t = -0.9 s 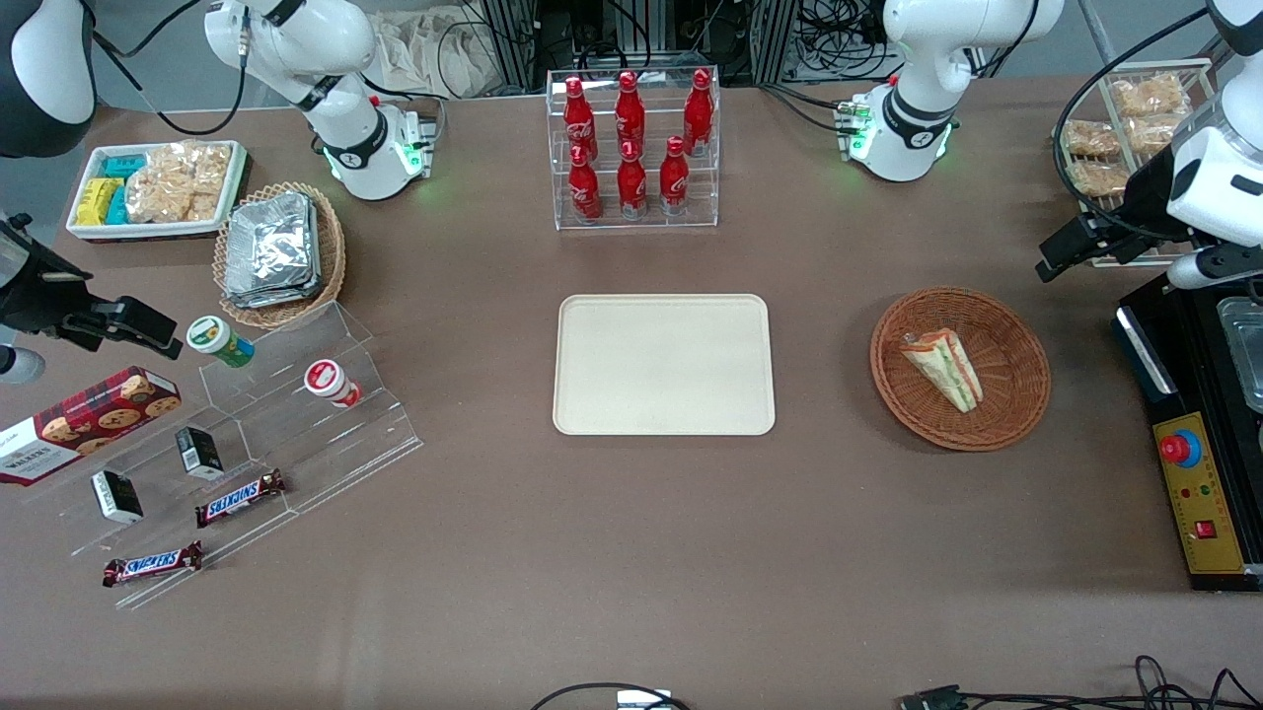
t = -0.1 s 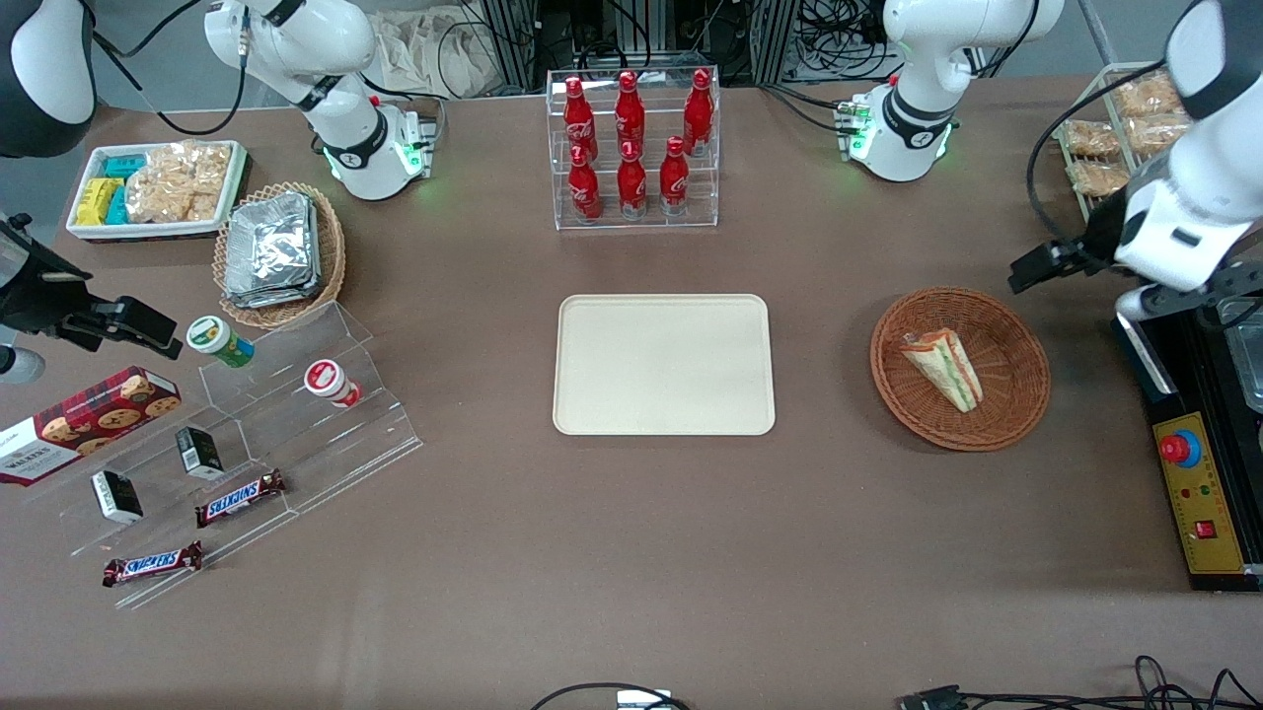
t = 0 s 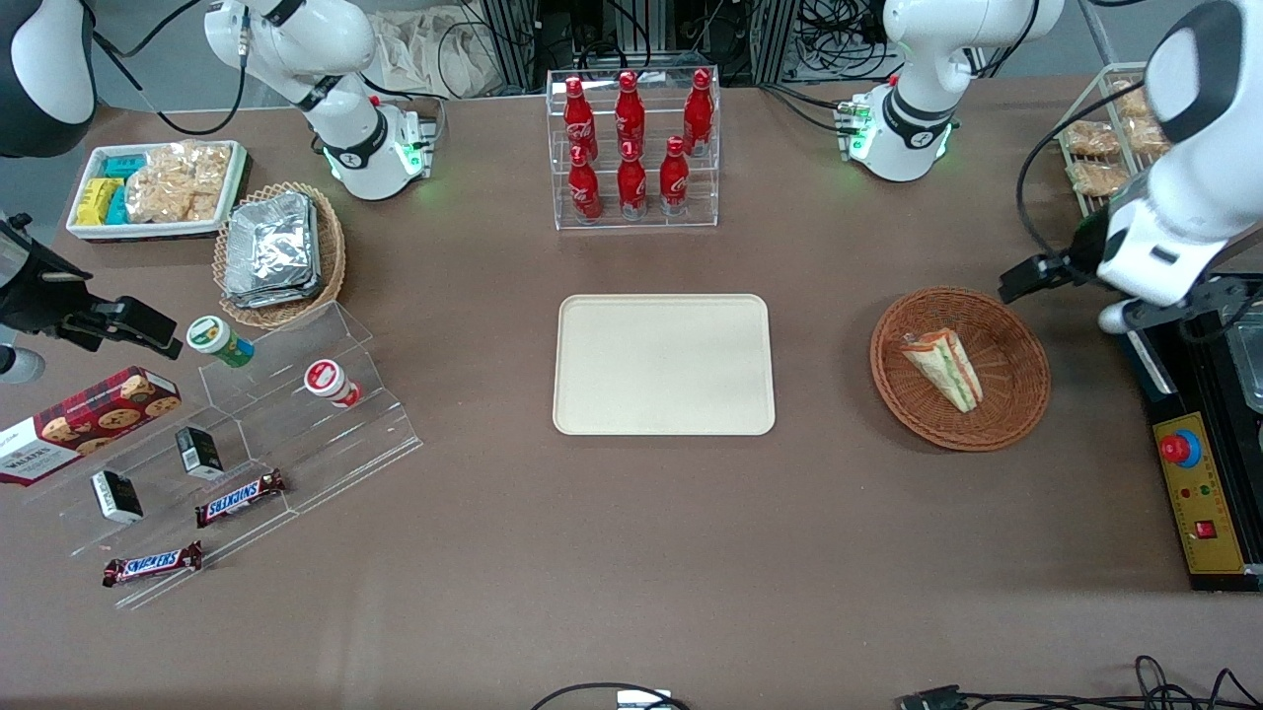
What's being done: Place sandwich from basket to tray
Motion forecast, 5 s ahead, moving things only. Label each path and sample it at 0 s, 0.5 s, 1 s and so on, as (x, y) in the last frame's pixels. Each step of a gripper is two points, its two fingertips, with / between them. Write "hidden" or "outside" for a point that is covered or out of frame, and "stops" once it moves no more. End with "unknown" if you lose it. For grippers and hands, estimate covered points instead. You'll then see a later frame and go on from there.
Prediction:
wrapped triangular sandwich: (945, 367) (945, 367) (945, 367) (946, 360) (947, 354) (1018, 295) (928, 278) (796, 291) (750, 357) (733, 385) (726, 389)
gripper: (1003, 300)/(1067, 283) (944, 349)/(996, 332) (920, 371)/(968, 355) (917, 369)/(959, 355) (934, 352)/(947, 348) (1012, 285)/(1023, 282) (944, 253)/(957, 252) (772, 248)/(786, 251) (751, 331)/(765, 334) (738, 362)/(751, 365) (732, 362)/(753, 366)

